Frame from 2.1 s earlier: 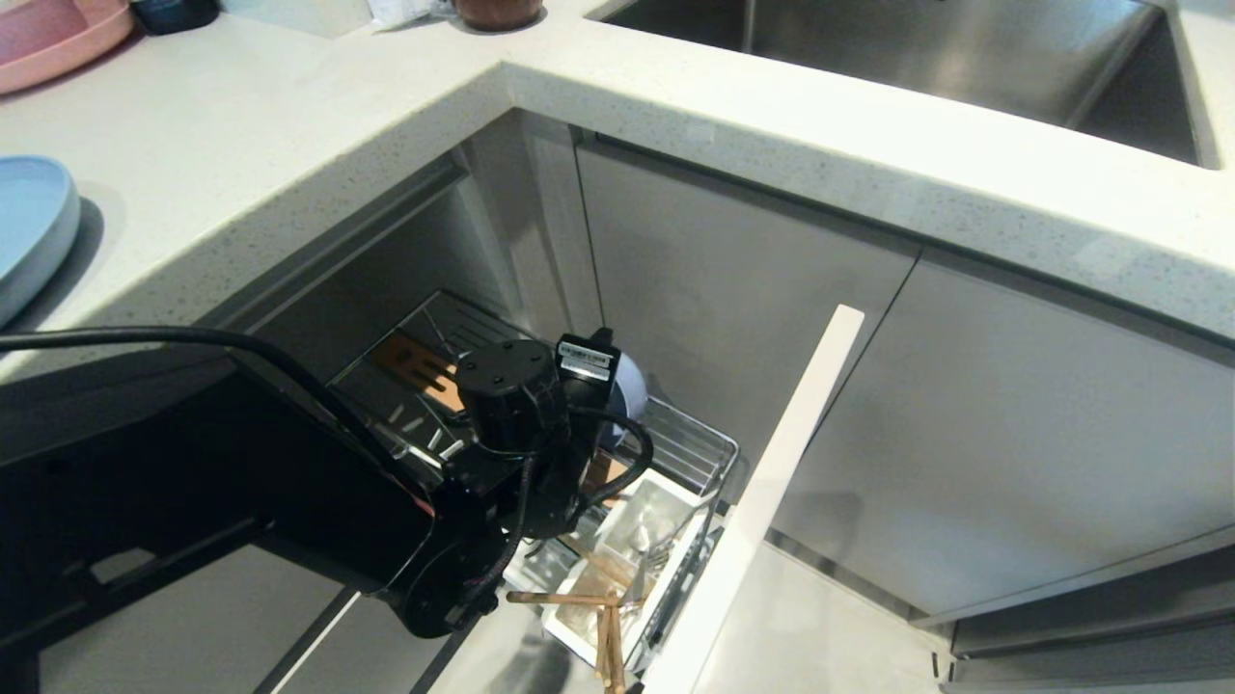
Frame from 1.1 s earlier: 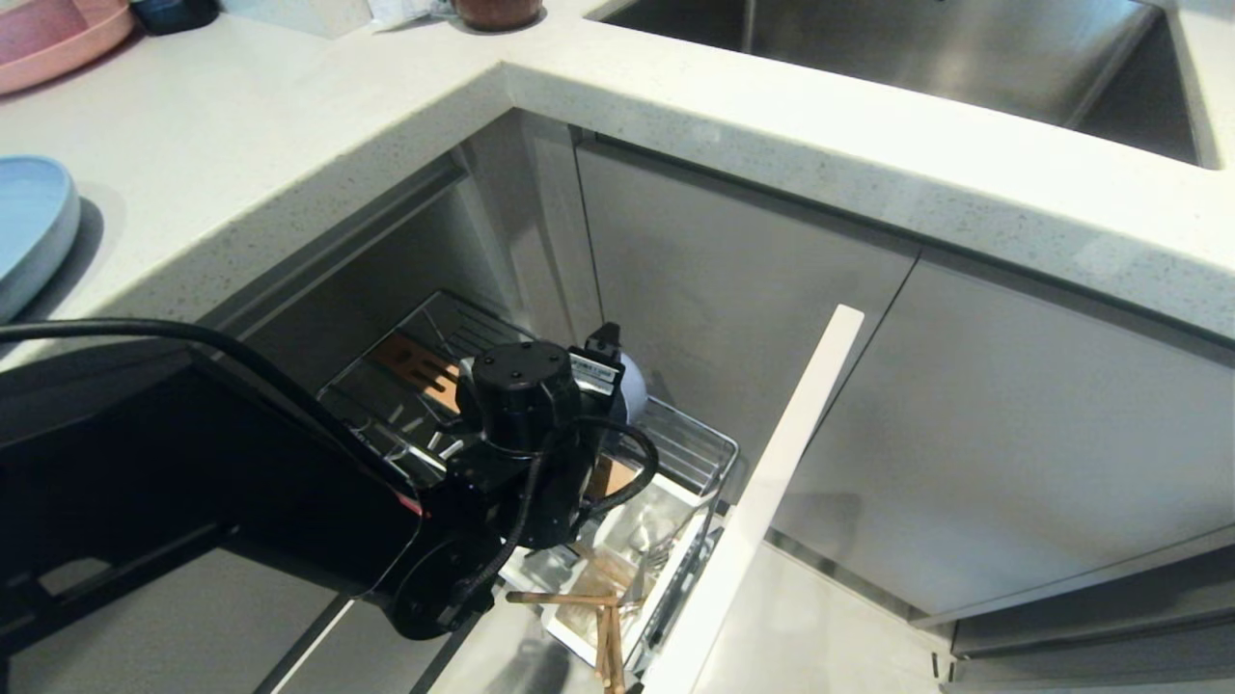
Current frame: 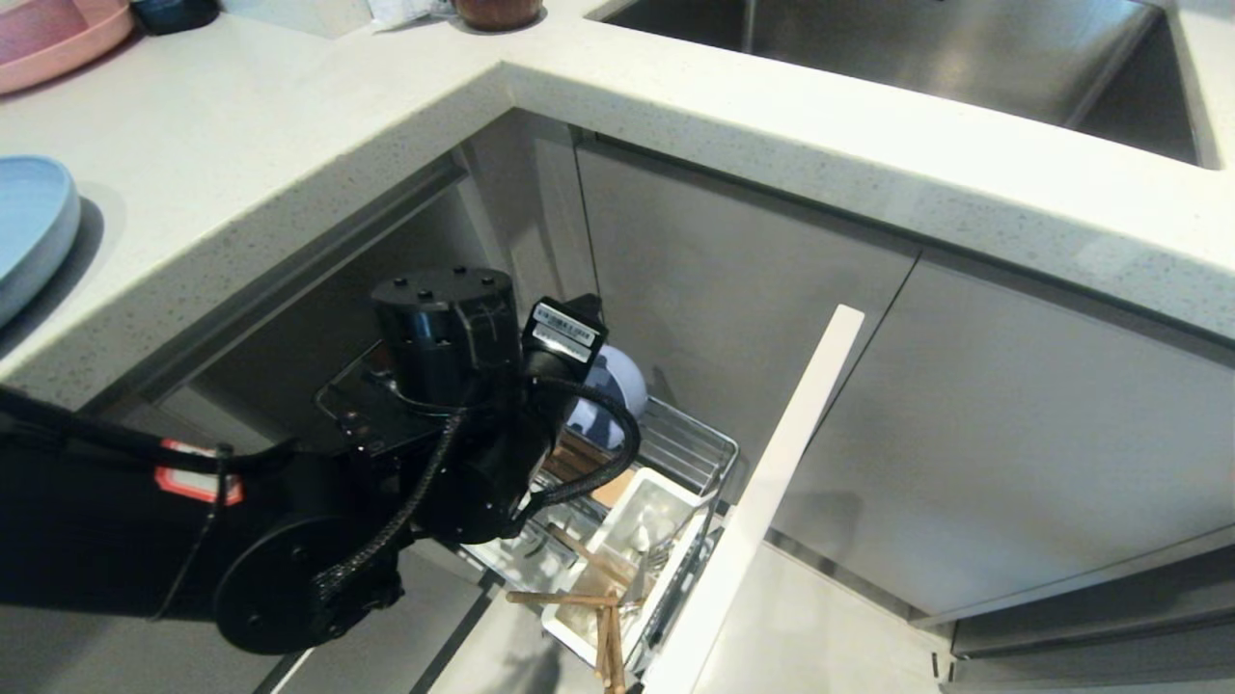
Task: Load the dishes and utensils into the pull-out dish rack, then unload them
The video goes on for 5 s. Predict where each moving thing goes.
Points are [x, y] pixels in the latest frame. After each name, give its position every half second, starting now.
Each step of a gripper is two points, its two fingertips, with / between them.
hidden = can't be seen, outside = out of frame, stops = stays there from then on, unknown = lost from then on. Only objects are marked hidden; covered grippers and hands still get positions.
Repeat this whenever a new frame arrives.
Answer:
robot's left gripper: [571, 361]/[603, 302] [550, 233]/[552, 231] [354, 101]/[356, 100] outside outside outside outside/[107, 192] outside/[140, 205] [30, 234]/[110, 217] [44, 214]/[59, 211] outside

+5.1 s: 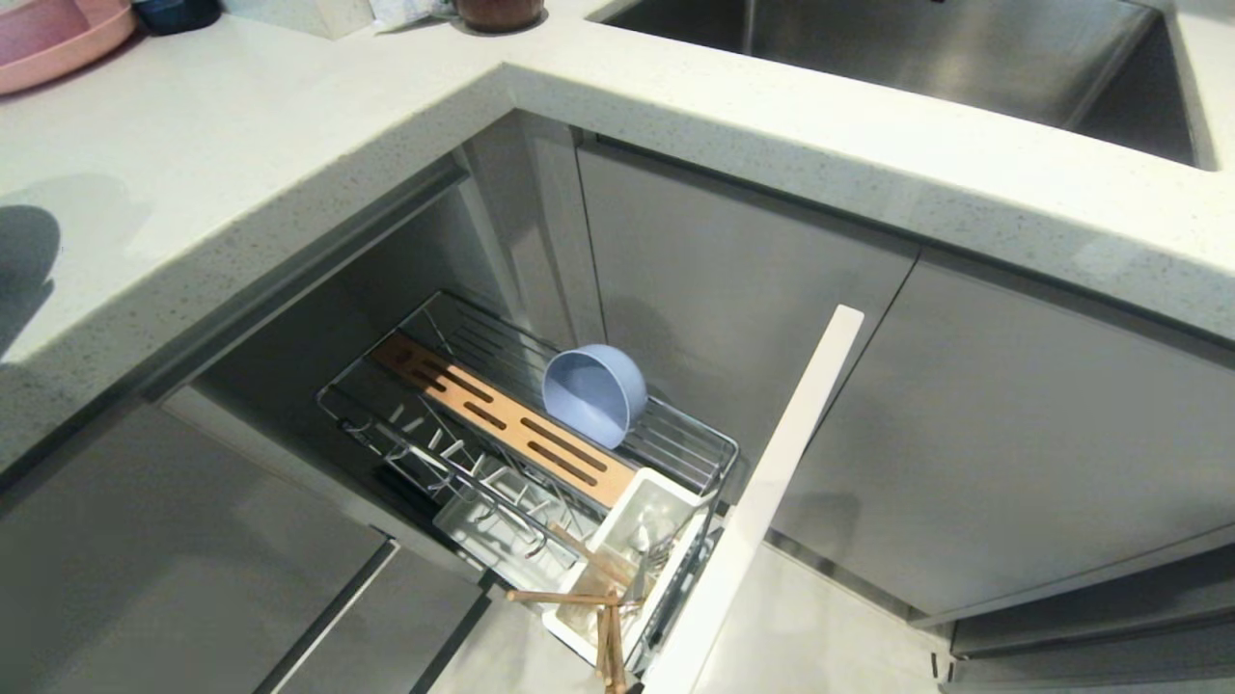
blue plate: hidden hidden [8, 100] [67, 144] [183, 230] [378, 336] [469, 413] [492, 409] [507, 411] [507, 416] [506, 425]
robot's left gripper: outside outside outside outside outside [376, 122]/[376, 118] [444, 259]/[445, 257] [447, 273]/[447, 270] [459, 291]/[460, 289] [463, 306]/[463, 304] [458, 322]/[459, 320]

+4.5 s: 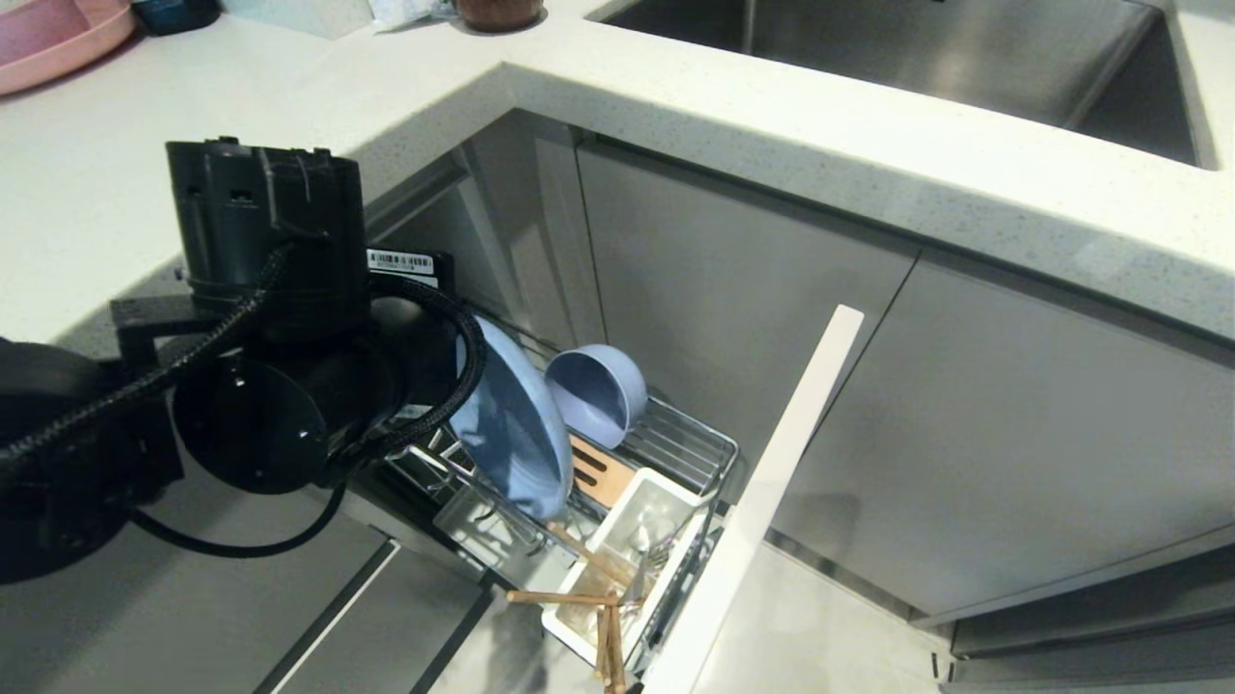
blue plate: [507, 416] [506, 425] [503, 438] [496, 449] stops
robot's left gripper: [462, 307]/[462, 305] [458, 322]/[458, 320] [458, 354]/[458, 353] [454, 370]/[454, 367] [445, 410]/[457, 339] [418, 434]/[442, 330] [320, 442]/[357, 308] [223, 359]/[235, 320] [91, 182]/[91, 179] outside outside

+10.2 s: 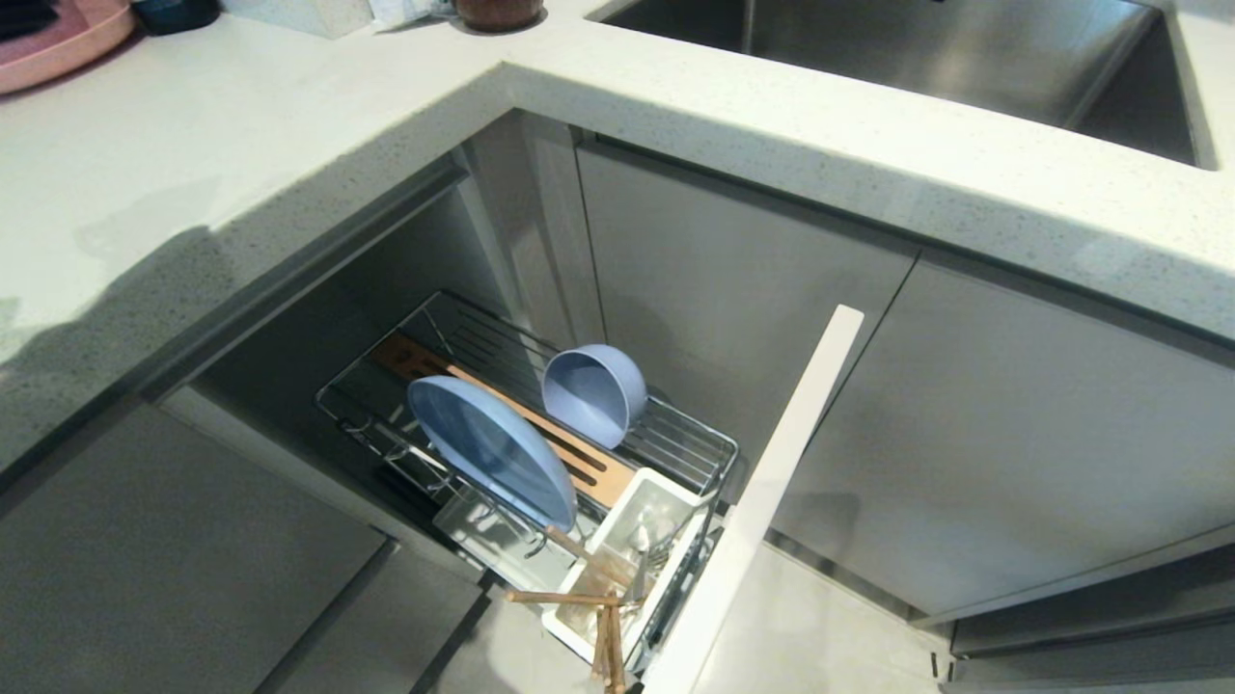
blue plate: [492, 453] [492, 453] [492, 453] [492, 453] [492, 453] [492, 448] [479, 436] [469, 413] [447, 368] [262, 189] [106, 87]
robot's left gripper: outside [410, 278]/[412, 277] [476, 408]/[546, 375] [474, 460]/[573, 413] [478, 459]/[576, 408] [519, 433]/[534, 424] [522, 426]/[537, 418] [508, 385]/[523, 375] [464, 313]/[482, 300] [189, 77]/[192, 43] outside

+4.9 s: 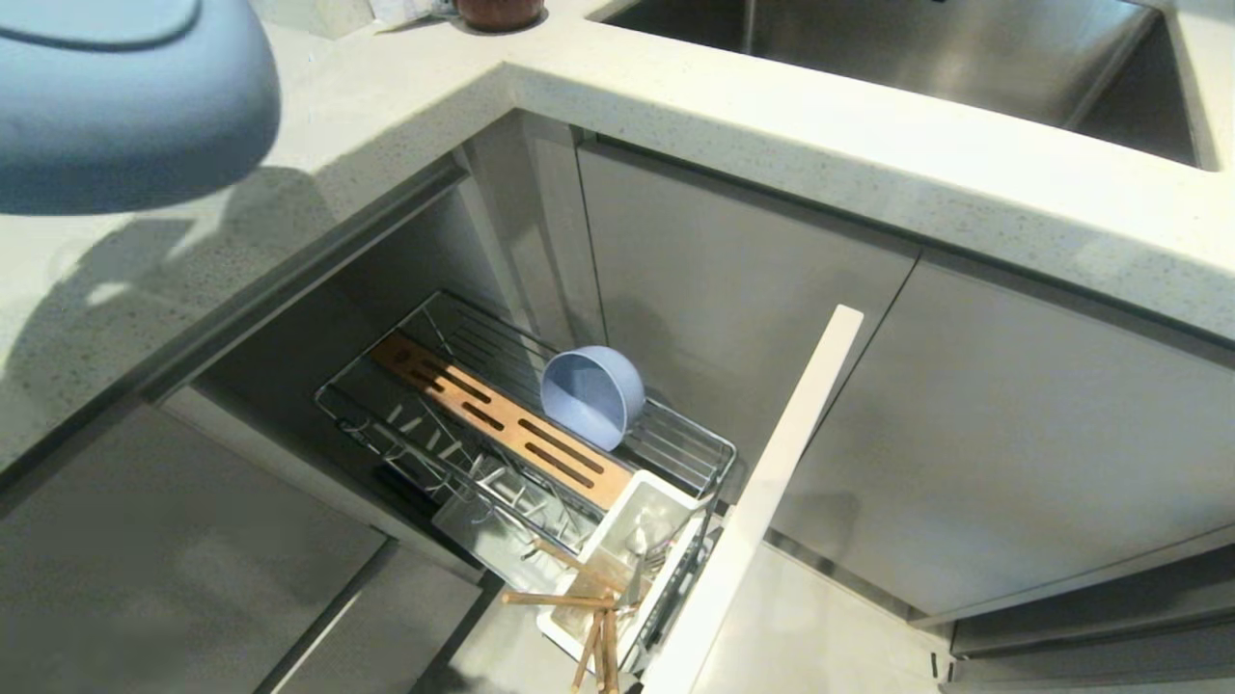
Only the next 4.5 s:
blue plate: [106, 87] hidden hidden hidden hidden [20, 102] [45, 138] [43, 147] [44, 176] [46, 206]
robot's left gripper: outside outside outside outside outside [13, 201]/[40, 210] outside/[107, 227] [53, 194]/[195, 203] [123, 148]/[127, 145] [2, 35]/[4, 33]

